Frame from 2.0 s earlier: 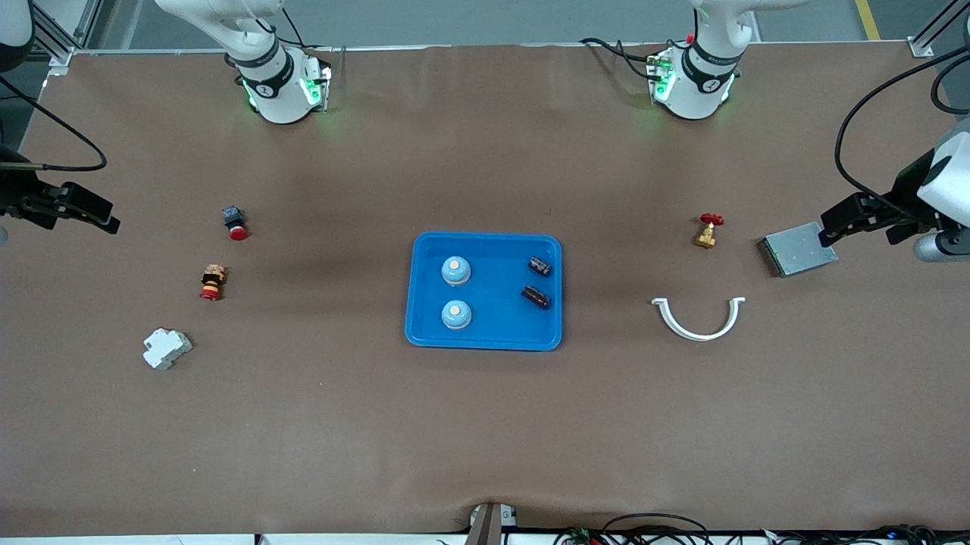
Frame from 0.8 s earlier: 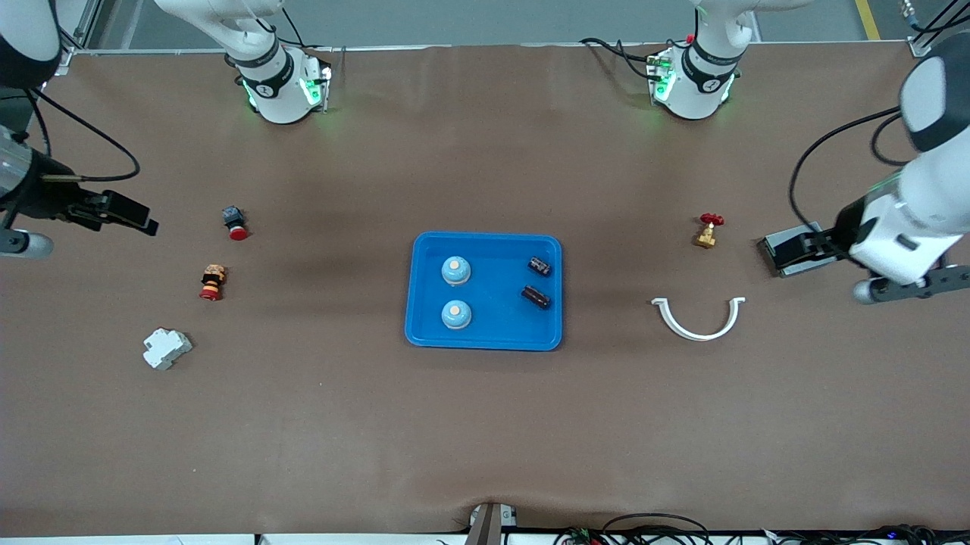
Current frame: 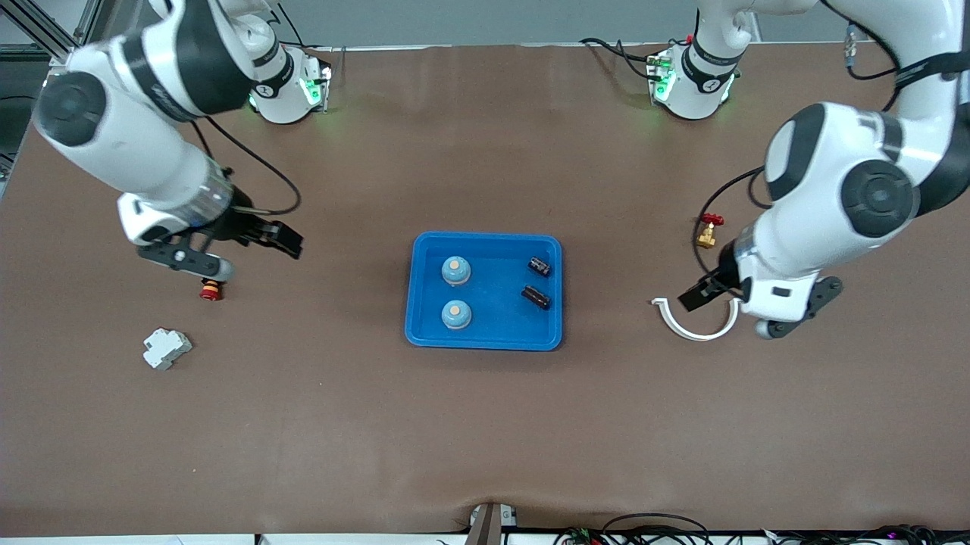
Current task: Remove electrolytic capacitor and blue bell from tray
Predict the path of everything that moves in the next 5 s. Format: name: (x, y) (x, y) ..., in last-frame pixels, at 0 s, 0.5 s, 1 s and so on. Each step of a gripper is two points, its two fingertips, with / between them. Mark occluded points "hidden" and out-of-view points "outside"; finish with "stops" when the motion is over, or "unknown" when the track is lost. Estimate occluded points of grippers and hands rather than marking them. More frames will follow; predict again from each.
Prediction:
blue bell: (456, 313) (456, 313) (456, 313) (456, 313) (456, 313) (456, 313) (456, 313) (456, 313) (456, 313) (444, 311) (392, 300)
robot's left gripper: (685, 301)/(725, 271) (628, 319)/(662, 287) (570, 324)/(603, 295) (545, 333)/(572, 301) (534, 331)/(556, 297) (532, 329)/(552, 295) (523, 322)/(544, 289) (521, 322)/(542, 289) (521, 322)/(543, 290) (523, 325)/(543, 293) (526, 322)/(536, 305)
robot's right gripper: (251, 242)/(297, 253) (345, 253)/(385, 271) (395, 264)/(431, 286) (423, 286)/(457, 308) (428, 298)/(460, 321) (429, 304)/(460, 328) (436, 306)/(466, 329) (438, 304)/(469, 328) (443, 305)/(469, 325) (447, 309)/(468, 325) (410, 287)/(436, 302)

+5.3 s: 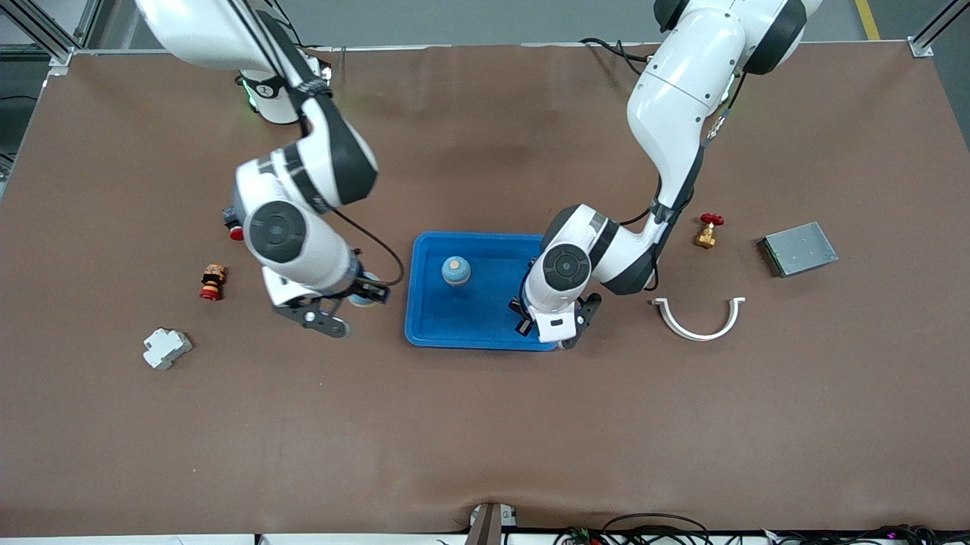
blue bell: (361, 294) (316, 292) (271, 290) (252, 289) (249, 288) (247, 288) (251, 291) (255, 293) stops
dark brown electrolytic capacitor: (523, 309) (537, 309) (551, 309) (592, 316) (651, 328) (700, 336) (704, 322) (701, 302) (701, 293) stops
robot's left gripper: (527, 321)/(534, 309) (527, 323)/(535, 311) (544, 322)/(553, 310) (602, 333)/(613, 322) (670, 350)/(682, 340) (704, 355)/(716, 345) (704, 339)/(716, 329) (701, 315)/(713, 307) (702, 307)/(714, 299) stops
robot's right gripper: (350, 284)/(378, 296) (283, 277)/(312, 281) (252, 285)/(281, 286) (229, 287)/(257, 288) (230, 287)/(256, 288) (234, 287)/(259, 289) (240, 290)/(264, 292) (242, 292)/(266, 294) (242, 297)/(267, 299) (239, 298)/(275, 299) (253, 291)/(290, 294)

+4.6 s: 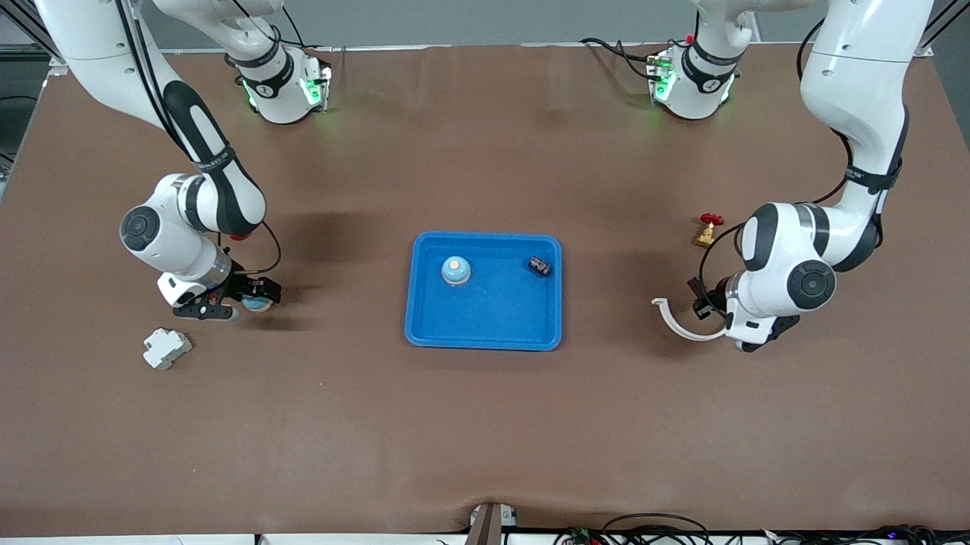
robot's left gripper: (698, 303)/(710, 296) (696, 303)/(707, 295) (697, 305)/(709, 297) (689, 312)/(720, 292) (691, 304)/(728, 282) (647, 296)/(682, 267) (575, 277)/(604, 241) (537, 278)/(558, 241) (532, 293)/(547, 254) (525, 298)/(537, 259) (529, 297)/(543, 262)
robot's right gripper: (241, 297)/(277, 299) (255, 288)/(292, 293) (311, 269)/(348, 283) (360, 253)/(397, 270) (404, 238)/(438, 256) (428, 238)/(461, 257) (440, 248)/(472, 268) (443, 256)/(474, 275) stops

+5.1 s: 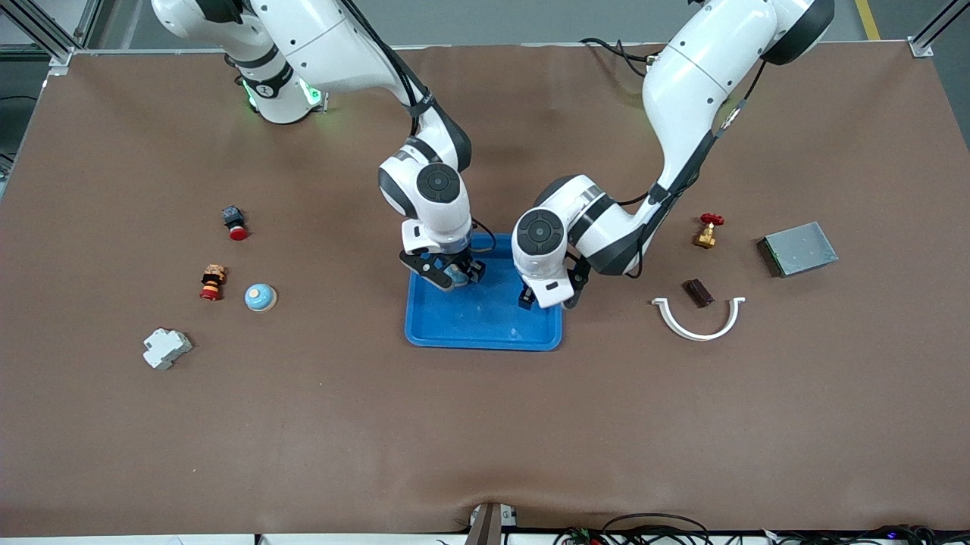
blue bell: (456, 269) (455, 271) (446, 282) (400, 293) (357, 303) (345, 300) (333, 297) (321, 294) (324, 294) stops
black electrolytic capacitor: hidden hidden hidden hidden hidden hidden hidden (615, 345) (664, 360) (684, 364) (690, 361)
robot's left gripper: (529, 297)/(543, 262) (528, 294)/(542, 259) (527, 293)/(541, 258) (528, 292)/(541, 260) (531, 286)/(536, 273) (532, 288)/(537, 276) (552, 314)/(558, 300) (616, 353)/(620, 338) (668, 373)/(673, 358) (686, 375)/(691, 360) (687, 371)/(692, 357)
robot's right gripper: (446, 264)/(471, 280) (449, 269)/(470, 282) (438, 274)/(459, 288) (389, 283)/(414, 296) (345, 296)/(371, 307) (342, 291)/(368, 301) (321, 288)/(346, 297) (309, 289)/(335, 297) (311, 289)/(336, 296) stops

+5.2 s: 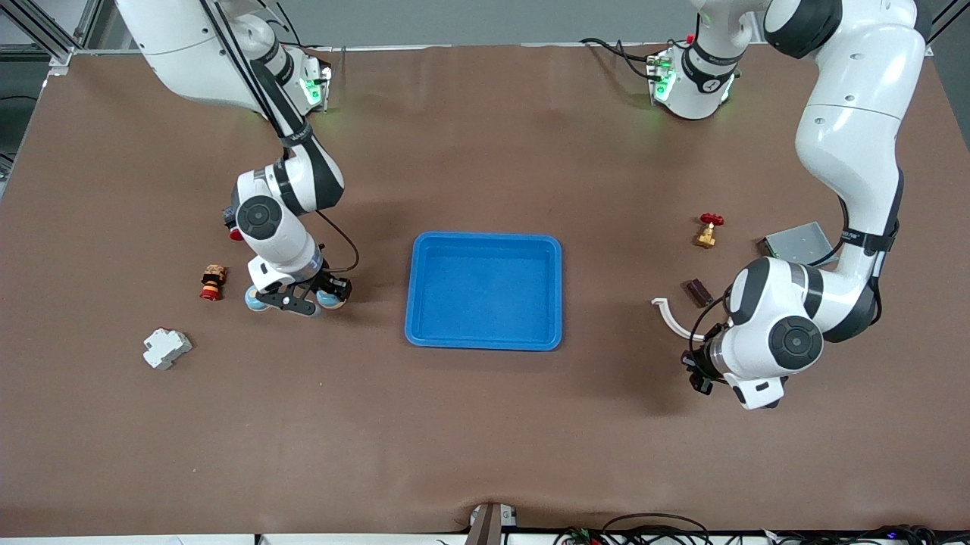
robot's left gripper: (692, 370)/(697, 355) (705, 365)/(709, 351) (703, 364)/(707, 350) (701, 364)/(706, 350) (700, 377)/(713, 340) (711, 387)/(725, 349) (742, 383)/(764, 347) (804, 358)/(841, 330) (855, 304)/(904, 286) (851, 252)/(912, 241) (847, 248)/(909, 238)
robot's right gripper: (318, 291)/(342, 297) (319, 290)/(342, 297) (318, 290)/(343, 297) (312, 287)/(347, 297) (310, 287)/(346, 297) (300, 277)/(338, 286) (268, 282)/(309, 288) (208, 280)/(251, 280) (156, 261)/(205, 262) (91, 249)/(147, 251) (57, 238)/(118, 240)

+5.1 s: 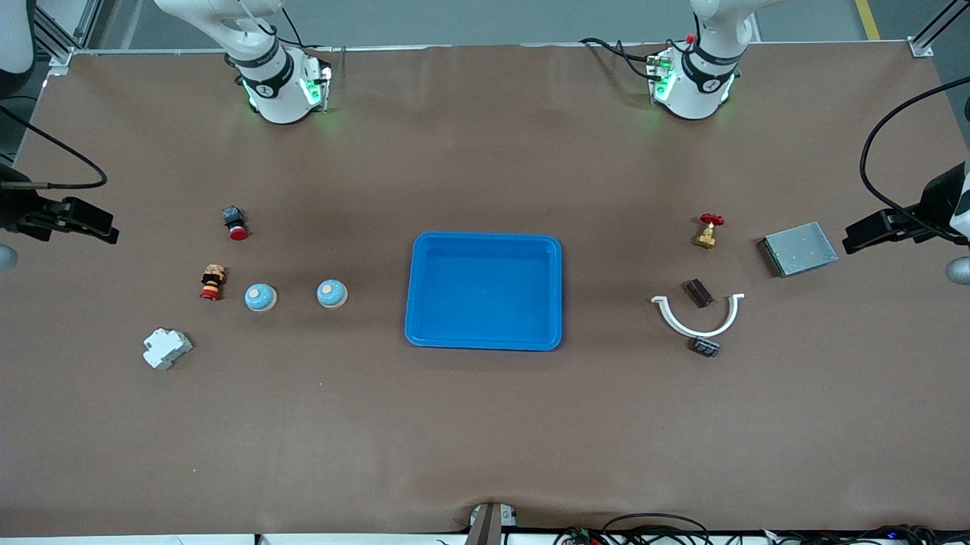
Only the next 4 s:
robot's left gripper: (847, 248)/(909, 238) (826, 252)/(886, 244) (826, 259)/(887, 249) (828, 249)/(888, 239) (824, 245)/(885, 239) (831, 237)/(894, 233) (827, 229)/(890, 225) stops
robot's right gripper: (52, 235)/(114, 237) (36, 227)/(98, 230) (34, 227)/(96, 230) (26, 223)/(90, 226) (24, 219)/(87, 223) (22, 222)/(86, 225) (32, 225)/(93, 227) stops

